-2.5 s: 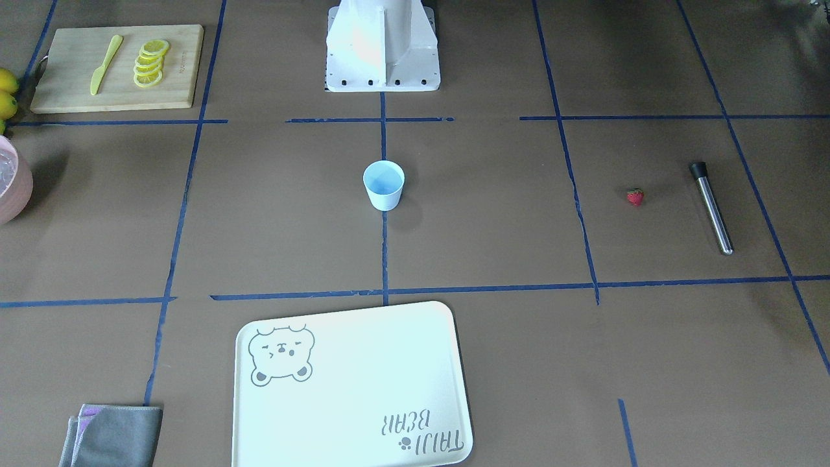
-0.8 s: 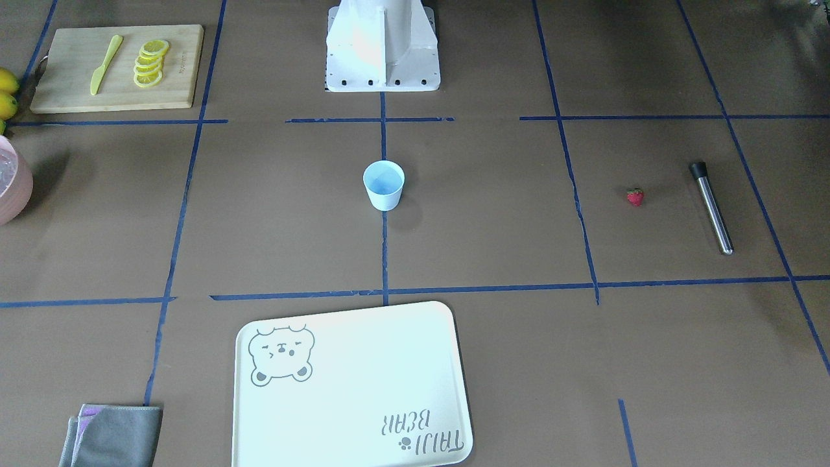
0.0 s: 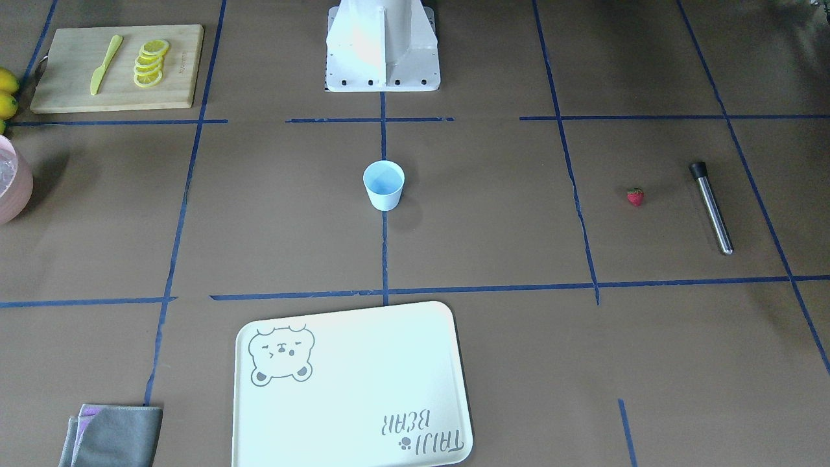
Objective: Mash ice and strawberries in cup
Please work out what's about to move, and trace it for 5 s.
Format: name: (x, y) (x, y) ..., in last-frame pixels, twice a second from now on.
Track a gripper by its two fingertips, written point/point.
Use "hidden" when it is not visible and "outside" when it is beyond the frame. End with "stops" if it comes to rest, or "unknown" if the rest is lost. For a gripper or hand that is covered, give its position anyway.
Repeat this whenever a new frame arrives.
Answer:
clear ice cube: hidden hidden hidden hidden (221, 164) (305, 169) (377, 174) hidden hidden hidden hidden
robot's right gripper: outside outside outside (135, 173)/(119, 180) (283, 159)/(268, 165) (360, 169)/(345, 172) (385, 174)/(370, 177) (394, 170)/(362, 177) (319, 172)/(282, 179) (163, 173)/(120, 178) (32, 158)/outside

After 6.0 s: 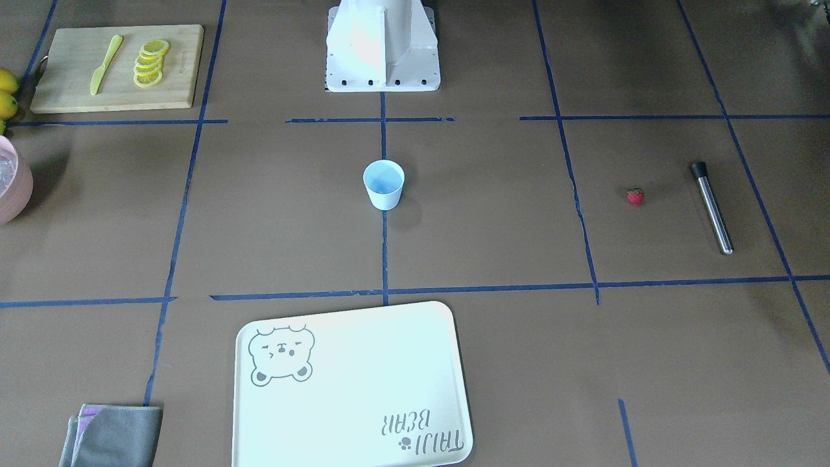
clear ice cube: hidden hidden hidden hidden hidden hidden (192, 145) (258, 157) (334, 170) (383, 179) hidden
robot's right gripper: outside outside (1, 169)/outside outside outside (11, 152)/outside (178, 144)/(167, 145) (342, 151)/(332, 150) (383, 170)/(373, 169) (394, 171)/(365, 168) (323, 174)/(283, 170)

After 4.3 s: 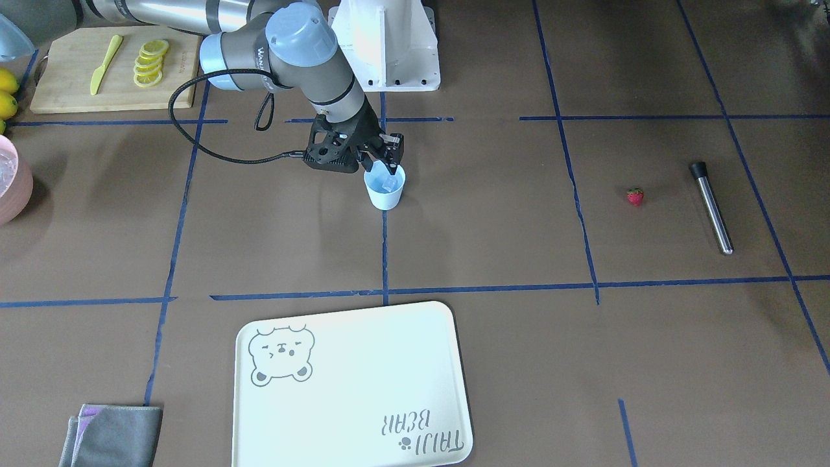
robot's right gripper: (391, 170)/(369, 168) (373, 172)/(334, 168) (201, 169)/(160, 169) (24, 157)/outside outside outside outside outside outside (122, 170)/(111, 171) (334, 165)/(324, 165)

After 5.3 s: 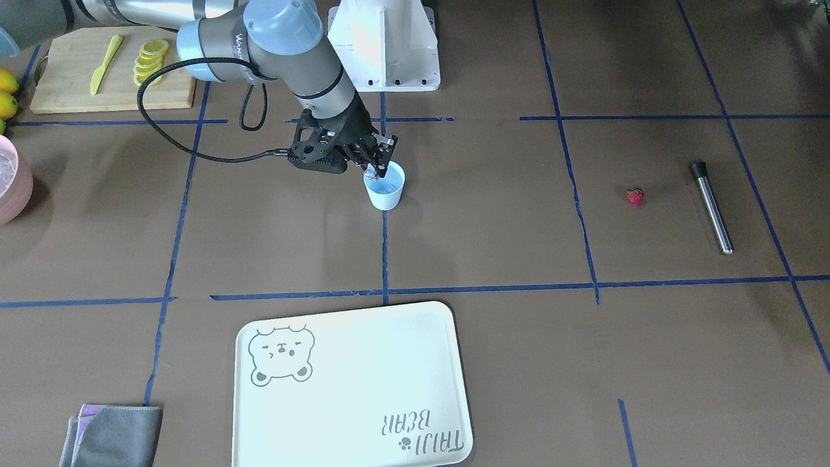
clear ice cube: (373, 171) (379, 179) (384, 186) stops
red strawberry: (634, 196) (634, 196) (634, 196) (634, 196) (634, 196) (634, 196) (629, 196) (593, 198) (557, 200) (494, 192) (417, 177)
robot's left gripper: outside outside outside/(826, 175) (750, 198)/(708, 194) (677, 196)/(638, 198) (651, 194)/(613, 198) (646, 195)/(617, 198) (629, 198)/(615, 198) (557, 203)/(543, 202) (438, 181)/(423, 178) (396, 174)/(381, 170)
robot's right gripper: (380, 172)/(370, 171) (390, 173)/(376, 172) (396, 171)/(363, 168) (287, 172)/(244, 168) (206, 171)/(162, 170) (198, 170)/(154, 169) (199, 169)/(155, 169) (198, 169)/(153, 169) (183, 168)/(138, 167) (146, 172)/(99, 174) (137, 172)/(90, 174)

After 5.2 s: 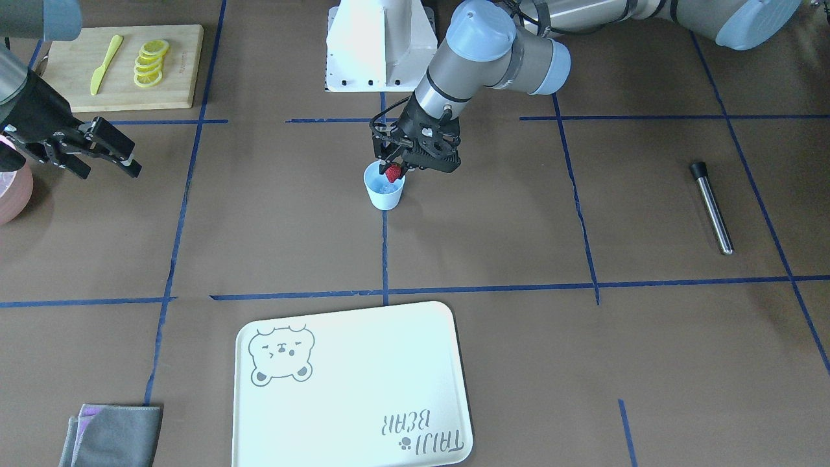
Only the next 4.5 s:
red strawberry: (393, 173) (389, 178) (384, 184) (380, 190) stops
robot's left gripper: (395, 174)/(379, 169) (406, 174)/(368, 163) (470, 198)/(433, 191) (604, 217)/(564, 211) (719, 219)/(676, 213) (743, 231)/(703, 227) (740, 237)/(703, 233) (740, 236)/(706, 234) (731, 236)/(712, 235) (730, 236)/(712, 235)

